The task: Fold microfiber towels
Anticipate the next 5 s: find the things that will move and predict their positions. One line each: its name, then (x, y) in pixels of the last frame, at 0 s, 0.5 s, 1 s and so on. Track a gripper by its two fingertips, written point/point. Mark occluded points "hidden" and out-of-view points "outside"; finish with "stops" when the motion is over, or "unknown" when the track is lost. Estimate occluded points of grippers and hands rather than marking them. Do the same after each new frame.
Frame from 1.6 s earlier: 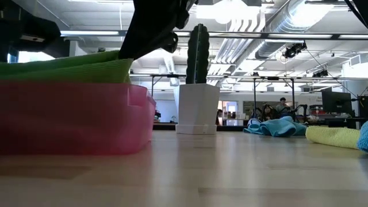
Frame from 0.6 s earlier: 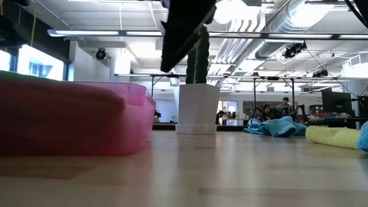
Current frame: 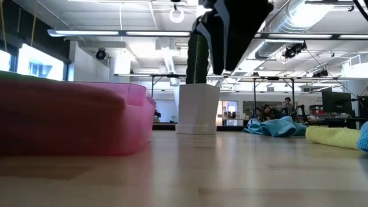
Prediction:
pink plastic bin: (74, 118) (74, 118) (74, 119) (76, 118) (85, 115) (95, 112) (100, 118) stops
green microfiber towel: (57, 111) (61, 112) (65, 113) (71, 113) (85, 111) (99, 109) (105, 115) stops
robot's left gripper: outside outside outside (16, 95)/(15, 95) (59, 90)/(59, 90) (69, 93)/(69, 93) (79, 109)/(79, 109) (86, 102)/(86, 103) (107, 43)/(103, 29) outside outside
robot's right gripper: (231, 70)/(221, 74) (220, 82)/(207, 84) (219, 79)/(206, 82) (257, 82)/(240, 84) (271, 57)/(255, 60) (259, 24)/(248, 28) (256, 21)/(248, 23) (263, 22)/(254, 24) (264, 5)/(259, 6) (167, 10)/(167, 21) (113, 30)/(119, 45)

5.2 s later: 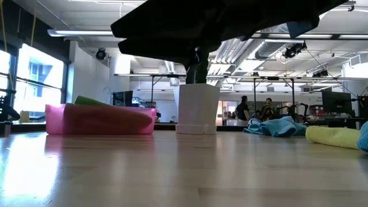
light green microfiber towel: hidden hidden hidden hidden hidden hidden (33, 52) (52, 64) (83, 85) (120, 82) (122, 79)
robot's left gripper: outside outside outside outside outside outside (47, 1)/(47, 1) outside outside outside outside
robot's right gripper: (114, 29)/(120, 46) (118, 35)/(124, 52) (125, 52)/(130, 66) (130, 66)/(134, 78) (136, 79)/(139, 88) (129, 68)/(135, 77) (103, 26)/(111, 41) (90, 38)/(101, 55) (103, 69)/(115, 83) (120, 92)/(132, 101) (138, 108)/(138, 109)

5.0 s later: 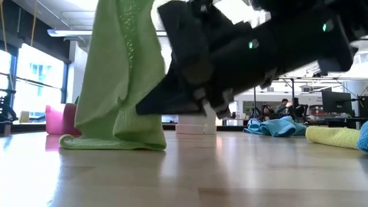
light green microfiber towel: (122, 79) (99, 72) (134, 75) (168, 80) (177, 80) (180, 84) (167, 115) (166, 119) (153, 127) (145, 130) (143, 130)
robot's left gripper: outside outside outside outside (129, 14)/(129, 14) (115, 23)/(115, 23) (96, 48)/(96, 48) (96, 88)/(96, 88) (84, 98)/(84, 98) (84, 101)/(84, 101) (76, 102)/(76, 103)
robot's right gripper: (138, 108)/(138, 109) (194, 36)/(194, 36) outside (251, 27)/(251, 27) (247, 44)/(247, 44) (266, 69)/(266, 69) (313, 91)/(313, 91) (261, 98)/(261, 98) (235, 129)/(235, 129) (223, 124)/(223, 124) (216, 126)/(216, 125)

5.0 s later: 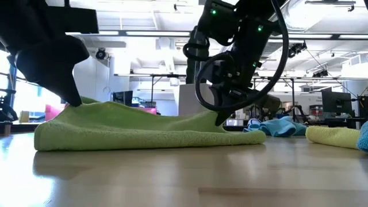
light green microfiber towel: (143, 130) (147, 139) (147, 139) (147, 139) (147, 139) (148, 139) (148, 139) (149, 139) (150, 140) (168, 140) (213, 141)
robot's left gripper: (76, 102)/(76, 103) (69, 102)/(71, 110) (72, 86)/(67, 94) (67, 71)/(65, 67) (89, 112)/(87, 111) (78, 146)/(74, 147) (79, 147)/(76, 149) (79, 147)/(76, 149) (81, 145)/(78, 145) (83, 143)/(80, 143) (119, 108)/(116, 103)
robot's right gripper: (216, 126)/(216, 125) (222, 120)/(218, 115) (258, 98)/(253, 98) (255, 82)/(255, 86) (242, 106)/(247, 115) (235, 125)/(244, 134) (238, 129)/(247, 137) (252, 136)/(262, 143) (265, 141)/(267, 143) (280, 148)/(280, 148) (310, 132)/(310, 132)

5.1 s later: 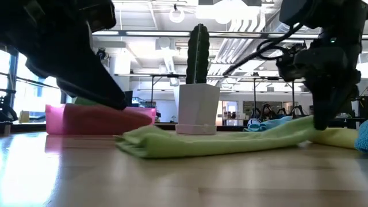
light green microfiber towel: (221, 141) (241, 133) (237, 126) (233, 130) (233, 131) (221, 135) (220, 142) (218, 149) (215, 154) (204, 155) (191, 156)
robot's left gripper: (122, 105)/(120, 98) (129, 71)/(125, 52) (115, 71)/(106, 51) (114, 67)/(104, 47) (110, 78)/(103, 64) (105, 86)/(98, 74) (109, 83)/(104, 72) (151, 68)/(153, 57) (189, 82)/(194, 73) (202, 120)/(205, 115) (167, 135)/(156, 132)
robot's right gripper: (320, 130)/(320, 130) (295, 91)/(295, 91) (246, 86)/(246, 86) (239, 89)/(239, 89) (231, 73)/(231, 73) (215, 79)/(215, 81) (237, 51)/(231, 71) (259, 130)/(253, 129) (272, 166)/(264, 159) (255, 166)/(249, 159) (247, 164)/(242, 158)

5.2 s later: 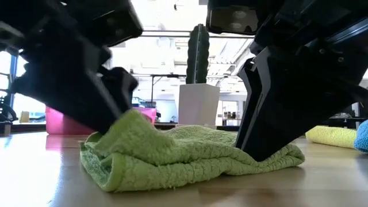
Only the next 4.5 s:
light green microfiber towel: (185, 156) (185, 156) (183, 155) (183, 155) (181, 155) (178, 154) (174, 154) (165, 155) (159, 156) (159, 156)
robot's left gripper: (138, 135)/(122, 135) (109, 111)/(91, 103) (153, 122)/(145, 122) (108, 134)/(94, 138) (133, 89)/(122, 86) (150, 100)/(149, 98) (150, 124)/(147, 126) (111, 142)/(97, 150) (116, 116)/(105, 118) (102, 100)/(56, 97)
robot's right gripper: (245, 164)/(240, 158) (245, 165)/(241, 158) (240, 164)/(237, 158) (243, 165)/(238, 160) (238, 164)/(235, 159) (233, 163)/(230, 158) (230, 161)/(227, 156) (229, 161)/(225, 156) (214, 112)/(205, 110) (307, 143)/(286, 134)

